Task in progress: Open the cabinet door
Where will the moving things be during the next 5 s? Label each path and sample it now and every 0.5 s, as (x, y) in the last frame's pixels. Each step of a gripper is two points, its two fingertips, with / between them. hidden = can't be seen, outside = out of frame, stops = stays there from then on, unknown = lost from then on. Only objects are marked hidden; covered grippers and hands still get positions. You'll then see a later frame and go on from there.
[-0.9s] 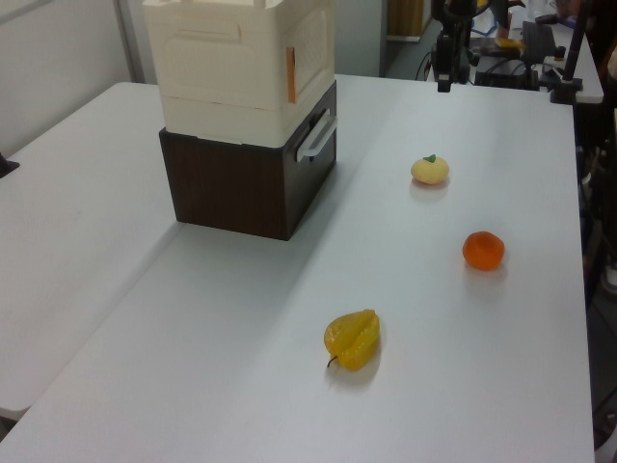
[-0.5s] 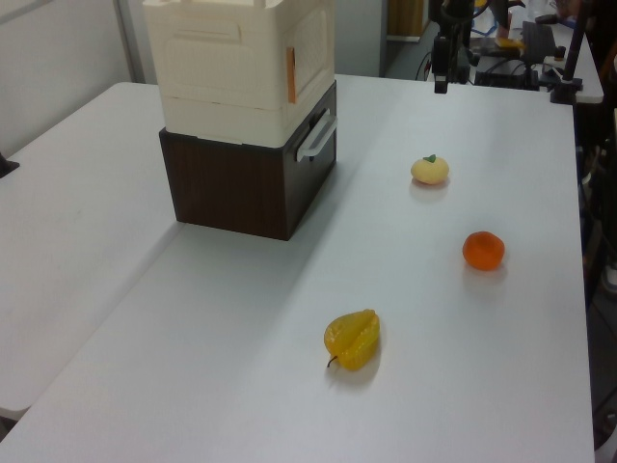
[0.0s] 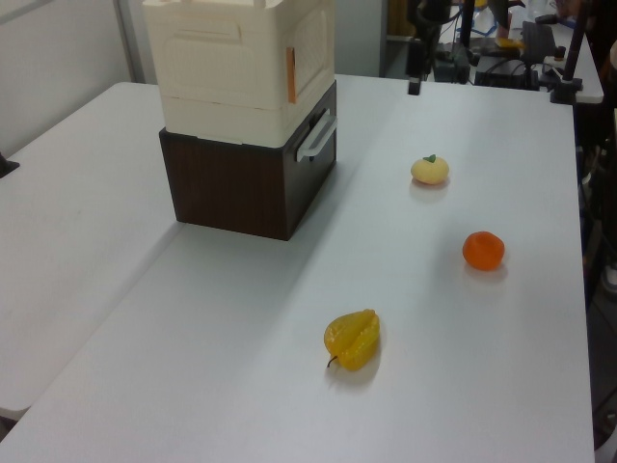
cream cabinet door with copper handle: (308, 54) (308, 54) (308, 54) (308, 54) (308, 54) (308, 54) (308, 54) (308, 54) (313, 54) (319, 54) (326, 54)
gripper: (420, 76)/(410, 95) (356, 69)/(341, 86) (319, 56)/(302, 75) (303, 62)/(289, 79) (298, 64)/(289, 75) (298, 69)/(293, 75) (297, 70)/(293, 75) (297, 72)/(294, 75) (312, 73)/(309, 76) (330, 76)/(325, 83) (367, 56)/(354, 73)

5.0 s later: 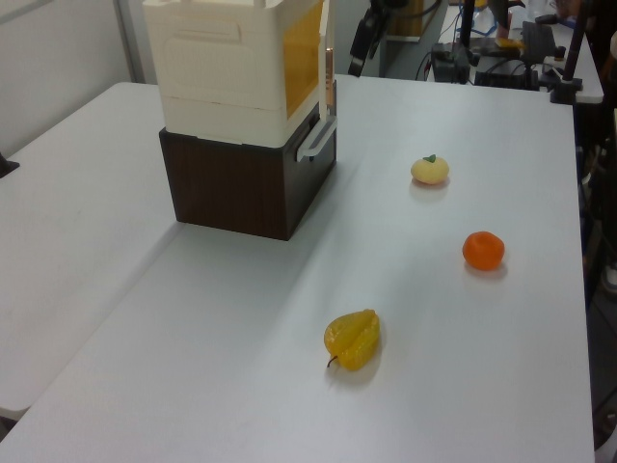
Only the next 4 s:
cream cabinet door with copper handle: (326, 54) (329, 54) (331, 54) (333, 54) (353, 52) (374, 46) (388, 38) (393, 31) (391, 28)
gripper: (367, 55)/(354, 72) (346, 3)/(330, 18) (325, 15)/(308, 31) (323, 33)/(306, 51) (353, 43)/(336, 63) (404, 40)/(391, 63) (420, 47)/(409, 69) (436, 63)/(423, 79) (443, 73)/(430, 89)

